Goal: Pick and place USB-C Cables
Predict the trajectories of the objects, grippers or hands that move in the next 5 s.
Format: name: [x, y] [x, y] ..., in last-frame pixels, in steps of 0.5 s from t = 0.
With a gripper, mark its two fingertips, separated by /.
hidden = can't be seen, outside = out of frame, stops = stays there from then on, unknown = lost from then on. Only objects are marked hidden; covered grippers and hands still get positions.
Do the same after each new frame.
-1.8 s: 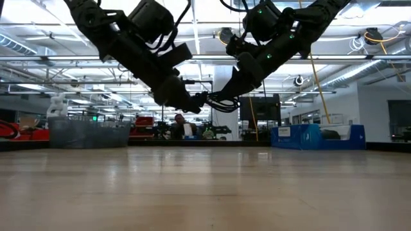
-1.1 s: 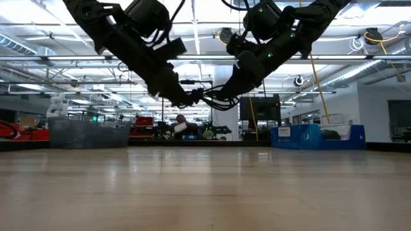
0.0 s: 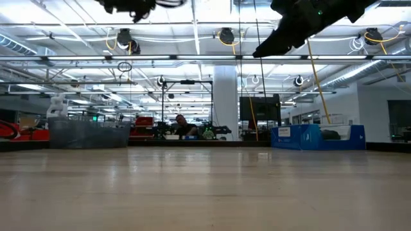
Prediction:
coiled black USB-C cable: [159, 3] [118, 3] [125, 21] [117, 58] [104, 99] [92, 124] [91, 129] stops
robot's left gripper: [151, 10]/[151, 10] outside [115, 27]/[116, 27] [106, 58]/[108, 59] [95, 99]/[96, 99] [81, 120]/[83, 121] [82, 121]/[86, 123] [86, 110]/[92, 111] [139, 59]/[139, 55] [148, 21]/[144, 15] [147, 9]/[145, 7]
robot's right gripper: [257, 49]/[255, 54] [261, 56]/[258, 60] [258, 52]/[256, 57] [258, 52]/[256, 57] [259, 52]/[256, 57] [259, 52]/[256, 57] [258, 52]/[256, 57] [258, 52]/[256, 57] [258, 52]/[255, 56] [259, 46]/[256, 53] [258, 33]/[257, 36]

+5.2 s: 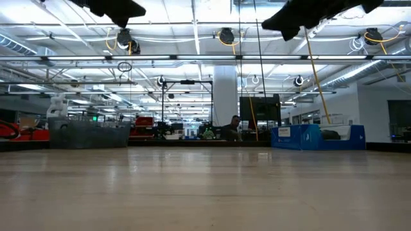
robot's left gripper: [144, 11]/[144, 11] [136, 23]/[135, 23] [118, 49]/[118, 49] [105, 61]/[105, 61] [102, 53]/[102, 52] [102, 53]/[102, 52] [97, 49]/[96, 48] [93, 48]/[93, 48] [96, 50]/[95, 50] [95, 51]/[94, 50] [91, 43]/[91, 43]
robot's right gripper: [263, 26]/[263, 26] [287, 36]/[287, 36] [306, 46]/[306, 46] [312, 59]/[312, 59] [318, 59]/[318, 59] [328, 47]/[328, 47] [330, 50]/[330, 50] [330, 50]/[330, 50] [327, 52]/[327, 52] [327, 53]/[327, 53] [327, 49]/[327, 49]

